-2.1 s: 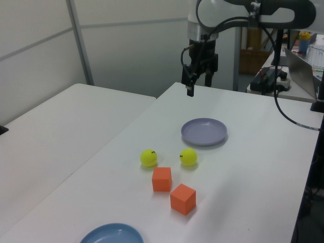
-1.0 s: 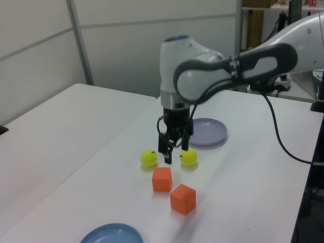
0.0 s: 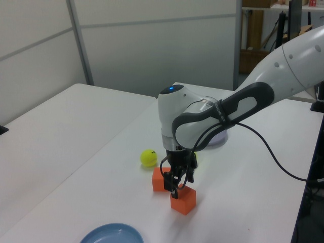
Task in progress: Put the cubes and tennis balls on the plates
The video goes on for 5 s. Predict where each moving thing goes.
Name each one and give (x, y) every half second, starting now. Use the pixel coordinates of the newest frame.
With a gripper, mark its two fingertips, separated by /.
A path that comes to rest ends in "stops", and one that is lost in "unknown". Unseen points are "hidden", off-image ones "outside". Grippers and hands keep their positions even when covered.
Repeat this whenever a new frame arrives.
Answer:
orange cube: (183, 199) (183, 199) (178, 197) (156, 193) (125, 208) (112, 233) (110, 242) stops
gripper: (190, 183)/(175, 198) (189, 189)/(175, 205) (185, 199)/(174, 211) (158, 184)/(147, 194) (128, 203)/(114, 215) (113, 226)/(100, 240) (115, 231)/outside (126, 193)/(108, 213) (150, 156)/(140, 172) (163, 158)/(156, 173) (170, 162)/(163, 176)

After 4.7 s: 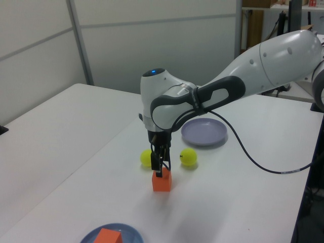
orange cube: (162, 179) (162, 179) (159, 180) (156, 181) (149, 179) (137, 180) (119, 206) (113, 224) (112, 229) stops
gripper: (166, 161)/(159, 176) (171, 163)/(164, 177) (167, 169)/(161, 184) (163, 174)/(158, 189) (159, 178)/(154, 189) (143, 173)/(137, 184) (127, 198)/(119, 212) (120, 217)/(113, 233) (120, 223)/(113, 239) (120, 217)/(107, 241) (125, 174)/(109, 194)

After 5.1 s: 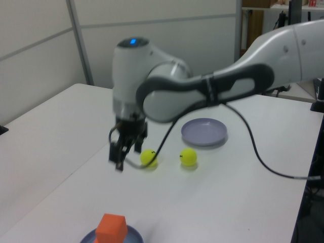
yellow tennis ball: (188, 157) (188, 157) (188, 157) (188, 157) (189, 157) (190, 155) (195, 142) (204, 132) (204, 136) stops
gripper: (136, 153)/(119, 170) (177, 131)/(161, 142) (190, 138)/(175, 149) (194, 146)/(180, 156) (197, 148)/(183, 159) (196, 154)/(186, 162) (199, 138)/(188, 144) (212, 131)/(201, 137) (207, 123)/(192, 131) (182, 126)/(167, 134) (162, 141)/(147, 149)

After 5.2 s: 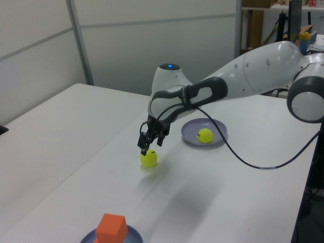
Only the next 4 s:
yellow tennis ball: (149, 158) (150, 158) (148, 144) (181, 115) (198, 120) (198, 128) stops
gripper: (159, 146)/(144, 155) (159, 154)/(145, 164) (153, 146)/(143, 153) (188, 114)/(177, 118) (204, 121)/(192, 125) (207, 121)/(192, 127) (195, 117)/(179, 124) (190, 105)/(174, 113) (190, 99)/(174, 107)

